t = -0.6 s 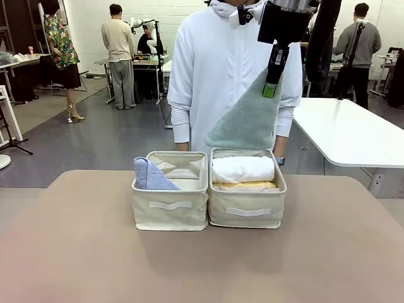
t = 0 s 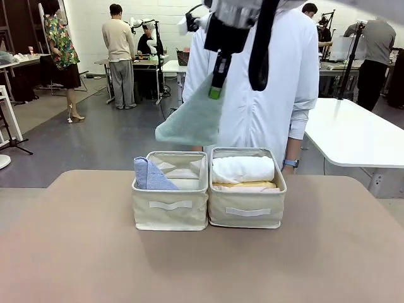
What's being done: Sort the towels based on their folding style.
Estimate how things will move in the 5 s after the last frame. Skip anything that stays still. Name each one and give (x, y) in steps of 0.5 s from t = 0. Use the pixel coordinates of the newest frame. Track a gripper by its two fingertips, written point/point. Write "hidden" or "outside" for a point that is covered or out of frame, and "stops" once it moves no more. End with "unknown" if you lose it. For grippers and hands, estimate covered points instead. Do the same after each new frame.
green triangle-folded towel: (196, 116) (189, 134) (182, 151) (181, 165) (183, 173) (185, 173) stops
robot's right gripper: (215, 94)/(214, 98) (195, 117)/(194, 120) (189, 132)/(189, 135) (190, 146)/(190, 148) (193, 159)/(193, 162) (195, 161)/(196, 167) (194, 153)/(197, 165) (200, 142)/(203, 154) (260, 109)/(263, 121) (302, 133)/(301, 150) (302, 132)/(301, 149)

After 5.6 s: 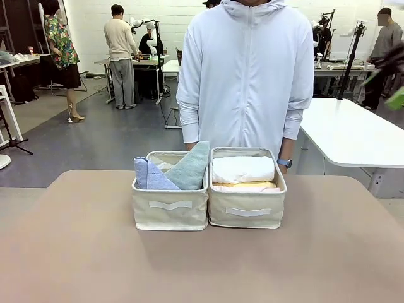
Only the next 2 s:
robot's right gripper: (367, 91)/(387, 106) outside stops

